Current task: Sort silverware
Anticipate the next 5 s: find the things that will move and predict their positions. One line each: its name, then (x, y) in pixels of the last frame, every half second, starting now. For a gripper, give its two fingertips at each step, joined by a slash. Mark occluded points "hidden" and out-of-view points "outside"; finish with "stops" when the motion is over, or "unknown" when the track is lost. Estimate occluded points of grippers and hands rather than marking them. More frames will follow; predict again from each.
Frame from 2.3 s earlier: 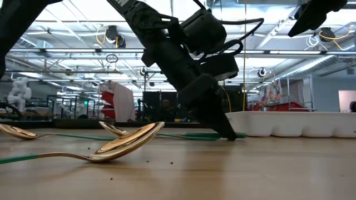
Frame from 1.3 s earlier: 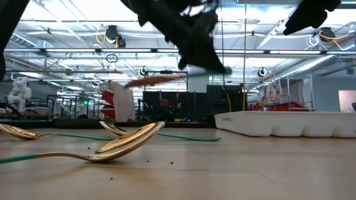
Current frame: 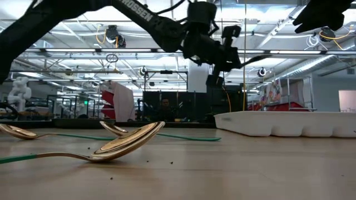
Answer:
gold knife with green handle: (246, 63) (252, 78) (257, 90) (259, 96) (263, 100) (256, 91) (256, 92) (259, 98) (260, 104) (257, 113) hidden
robot's left gripper: (240, 66)/(240, 65) (247, 82)/(247, 81) (247, 91)/(248, 90) (246, 92)/(247, 91) (253, 97)/(253, 96) (257, 92)/(258, 91) (256, 91)/(257, 90) (255, 96)/(256, 95) (256, 98)/(257, 97) (251, 109)/(252, 109) (254, 113)/(258, 110)

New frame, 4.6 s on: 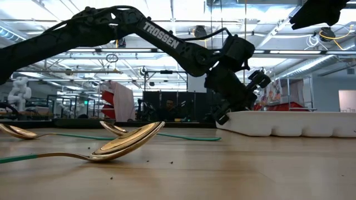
gold spoon with green handle: (159, 134) (159, 134) (159, 134) (159, 134) (159, 134) (159, 134) (159, 134) (159, 134) (159, 134) (175, 133) (200, 113)
robot's left gripper: (251, 110)/(253, 109) (254, 113)/(260, 109) (255, 105)/(264, 98) (233, 63)/(241, 58) (181, 21)/(178, 13) (113, 64)/(119, 58) (86, 110)/(100, 103) (84, 125)/(107, 112) (97, 144)/(123, 128) (105, 139)/(107, 138) (140, 116)/(140, 116)
robot's right gripper: (290, 24)/(292, 29) (290, 24)/(292, 29) (290, 24)/(292, 29) (290, 24)/(292, 29) (289, 23)/(291, 28) (285, 22)/(286, 28) stops

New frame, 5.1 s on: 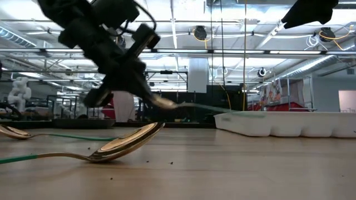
gold spoon with green handle: (206, 108) (221, 67) (215, 34) (224, 44) (229, 84) (223, 91) (242, 72) (247, 86) (238, 91) stops
robot's left gripper: (151, 105)/(151, 105) (174, 64)/(174, 63) (184, 36)/(184, 36) (204, 44)/(204, 44) (207, 75)/(207, 75) (207, 78)/(207, 78) (224, 57)/(223, 57) (225, 80)/(225, 80) (218, 80)/(218, 80) (219, 86)/(219, 86) (219, 87)/(219, 86)
robot's right gripper: (282, 22)/(284, 27) (283, 23)/(285, 28) (283, 24)/(285, 28) (283, 24)/(285, 28) (283, 24)/(285, 28) (280, 25)/(283, 29) (277, 30)/(281, 33) (276, 31)/(280, 34) (276, 31)/(280, 34) (275, 33)/(279, 35) (273, 35)/(277, 37)

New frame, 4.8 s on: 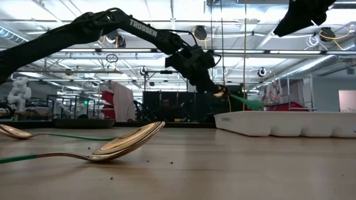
gold spoon with green handle: (238, 98) (233, 85) (236, 71) (237, 71) (238, 72) (240, 74) (241, 78) (242, 83) (236, 84) (240, 92) (245, 97)
robot's left gripper: (217, 90)/(217, 90) (225, 72)/(225, 72) (213, 68)/(213, 67) (208, 73)/(208, 73) (217, 63)/(217, 63) (216, 66)/(216, 66) (220, 66)/(220, 66) (216, 75)/(216, 70) (199, 29)/(199, 20) outside outside
robot's right gripper: (274, 34)/(278, 36) (273, 35)/(278, 37) (273, 35)/(277, 36) (272, 34)/(276, 36) (236, 41)/(241, 47) (220, 61)/(223, 68) (219, 73)/(219, 73) (219, 73)/(219, 73) (217, 72)/(217, 72) (232, 85)/(232, 85) (236, 91)/(236, 91)

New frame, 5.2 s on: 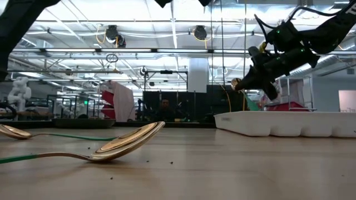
gold spoon with green handle: (245, 96) (245, 98) (243, 98) (239, 106) (236, 112) hidden hidden hidden hidden hidden hidden
gold spoon with green handle: (54, 134) (54, 134) (54, 134) (54, 134) (54, 134) (54, 134) (54, 134) (54, 134) (54, 134) (55, 134) (84, 120)
robot's left gripper: outside outside (143, 2)/(144, 1) (119, 56)/(119, 56) (123, 55)/(124, 54) (123, 55)/(124, 54) (127, 56)/(127, 55) (105, 68)/(107, 62) (56, 123)/(48, 120) (43, 151)/(34, 154) (49, 141)/(49, 141)
robot's right gripper: (235, 89)/(235, 89) (234, 93)/(234, 93) (233, 92)/(233, 92) (229, 100)/(229, 100) (226, 113)/(226, 113) (230, 119)/(233, 122) (230, 97)/(234, 102) (243, 72)/(245, 77) (249, 64)/(250, 69) stops

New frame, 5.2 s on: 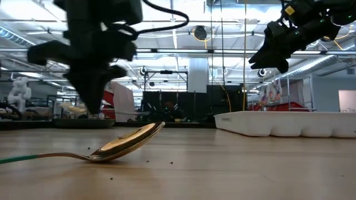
gold spoon with green handle: (104, 111) (174, 75) (210, 77) (229, 97) (238, 93) (240, 105) (240, 112) hidden hidden hidden hidden
robot's left gripper: (91, 116)/(91, 116) (169, 79)/(169, 80) (210, 81)/(210, 81) (228, 95)/(227, 95) (235, 96)/(235, 96) (239, 104)/(239, 104) (240, 115)/(239, 116) (242, 113)/(239, 116) (240, 98)/(237, 101) outside outside
robot's right gripper: (248, 63)/(250, 68) (257, 69)/(258, 75) (256, 70)/(257, 76) (257, 71)/(257, 76) (257, 71)/(257, 76) (256, 70)/(257, 76) (254, 67)/(255, 73) (254, 67)/(255, 73) (256, 63)/(256, 69) (273, 52)/(272, 60) (288, 59)/(288, 70)

